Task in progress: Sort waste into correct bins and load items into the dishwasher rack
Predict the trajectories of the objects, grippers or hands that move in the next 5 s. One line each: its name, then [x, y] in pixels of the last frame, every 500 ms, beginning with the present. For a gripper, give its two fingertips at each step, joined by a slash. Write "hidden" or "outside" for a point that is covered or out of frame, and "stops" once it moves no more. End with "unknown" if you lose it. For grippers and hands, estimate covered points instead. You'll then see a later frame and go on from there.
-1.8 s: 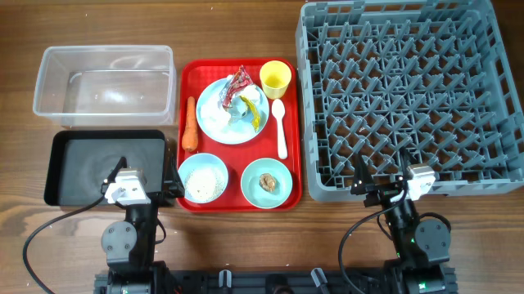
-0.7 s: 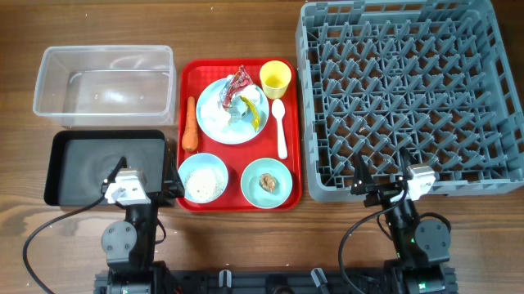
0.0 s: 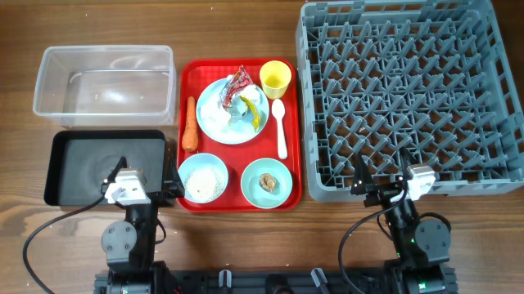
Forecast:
robot's left gripper: [125, 157]/[169, 154] [125, 157]/[169, 154] [125, 157]/[169, 154] [129, 152]/[174, 153] [135, 129]/[179, 134] [158, 118]/[197, 109] [166, 124]/[173, 123] [199, 146]/[199, 146] [223, 171]/[224, 171] [218, 181]/[228, 179] [221, 173]/[229, 172]

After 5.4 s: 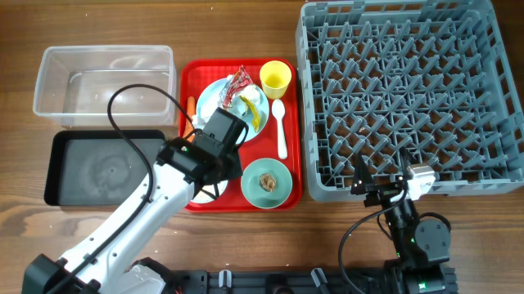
robot's left gripper: [218, 166]/[227, 164] [215, 172]/[227, 170] [216, 174]/[229, 171] [215, 176]/[230, 173] [219, 172]/[231, 169] [220, 172]/[231, 169] [223, 174]/[229, 172] [223, 174]/[228, 172] [224, 173]/[228, 172] [224, 175]/[224, 175] [222, 178]/[222, 178]

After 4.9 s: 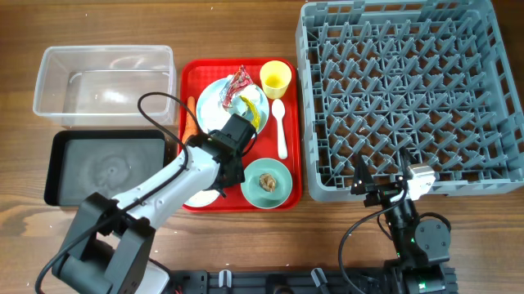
light blue bowl: [197, 181] [192, 171] [165, 156] [89, 159] [71, 166] [72, 152] [74, 151] [79, 150] [77, 148] [77, 149] [80, 151]
white rice: [199, 187] [194, 177] [167, 163] [90, 166] [72, 173] [73, 162] [75, 160] [88, 182] [93, 185] stops
robot's left gripper: [222, 178]/[222, 178] [223, 172]/[223, 172] [192, 142]/[192, 142] [97, 138]/[97, 138] [82, 144]/[82, 144] [93, 132]/[93, 131] [84, 140]/[84, 140] [89, 144]/[89, 144] [82, 146]/[82, 146] stops

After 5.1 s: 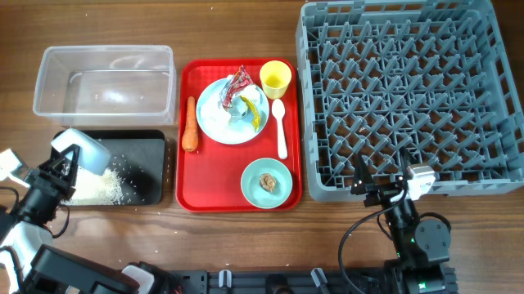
light blue bowl: [81, 152] [79, 151] [85, 138] [148, 107] [183, 115] [208, 132] [208, 161] [209, 174] stops
robot's left gripper: [78, 147]/[78, 147] [77, 146]/[77, 146] [78, 137]/[78, 137] [155, 96]/[155, 95] [201, 107]/[201, 107] [225, 127]/[225, 127] [233, 169]/[233, 169] [229, 176]/[230, 176] [223, 176]/[240, 177] [255, 170]/[272, 175] [258, 178]/[274, 181]

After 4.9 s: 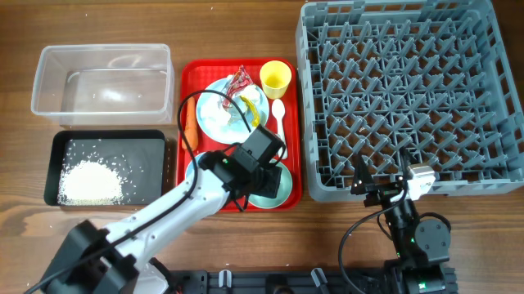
robot's left gripper: [260, 178]/[277, 182] [257, 174]/[274, 177] [256, 175]/[274, 178] [255, 174]/[276, 178] [255, 177]/[275, 180] [253, 179]/[276, 182] [255, 181]/[273, 182] [260, 181]/[267, 181] [243, 157]/[253, 158] [126, 133]/[138, 126] [67, 154]/[75, 145]

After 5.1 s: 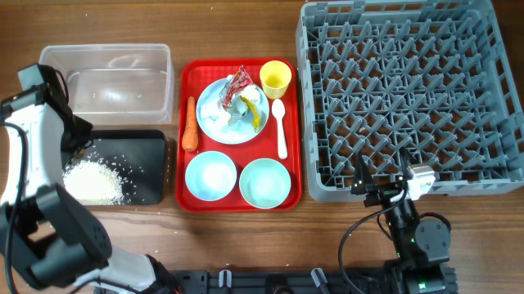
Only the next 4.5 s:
brown food scrap: [79, 150] hidden hidden hidden [91, 161] [91, 161] [91, 161] hidden hidden [91, 161]
light blue plate with wrappers: [232, 111] [232, 111] [232, 111] [232, 111] [232, 111] [232, 111] [233, 113] [233, 117] [233, 121] [233, 122]
robot's left gripper: [69, 158]/[76, 149] [69, 172]/[88, 149] [100, 134]/[122, 115] [184, 124]/[196, 122] [189, 125]/[204, 123] [184, 121]/[199, 120] [186, 128]/[202, 127] [185, 135]/[202, 134] [184, 136]/[204, 135] [178, 126]/[204, 125]

